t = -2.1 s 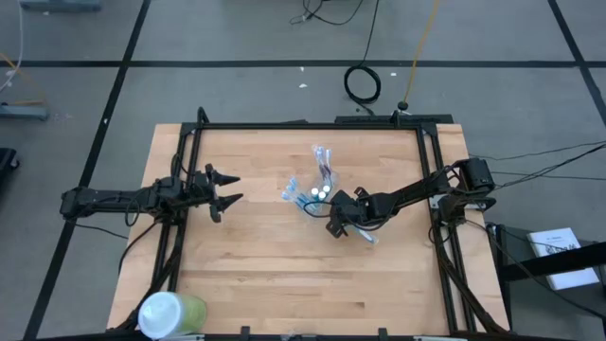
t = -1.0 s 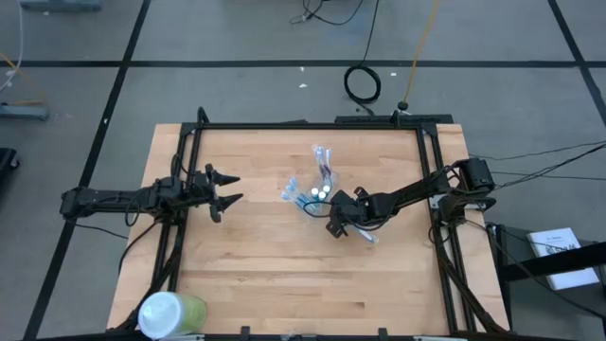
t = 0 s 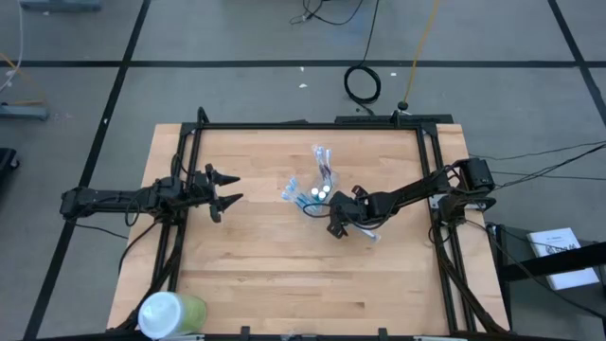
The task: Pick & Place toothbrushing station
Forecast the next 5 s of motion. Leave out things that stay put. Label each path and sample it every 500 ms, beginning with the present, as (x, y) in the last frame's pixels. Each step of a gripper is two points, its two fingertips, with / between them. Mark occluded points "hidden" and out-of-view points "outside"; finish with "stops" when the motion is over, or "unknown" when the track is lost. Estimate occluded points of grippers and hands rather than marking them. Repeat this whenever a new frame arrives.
blue wrapped toothbrush: (359, 226) (360, 226) (339, 215) (318, 201) (313, 186) (305, 189) (302, 195) (301, 200) (301, 200) (300, 202) (299, 205)
robot's right gripper: (334, 213)/(336, 210) (334, 213)/(336, 210) (321, 212)/(322, 208) (306, 198)/(306, 194) (304, 176)/(305, 173) (297, 179)/(298, 175) (294, 188)/(295, 185) (293, 192)/(294, 189) stops

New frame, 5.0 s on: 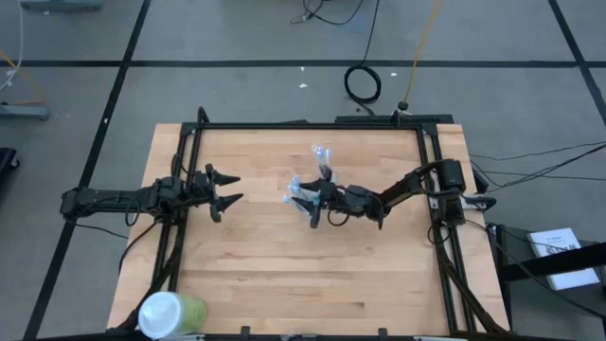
robot's right gripper: (292, 196)/(296, 184) (299, 192)/(303, 180) (315, 193)/(318, 180) (340, 202)/(341, 188) (352, 206)/(354, 193) (367, 212)/(364, 200) (379, 211)/(376, 198) (384, 213)/(380, 199) stops

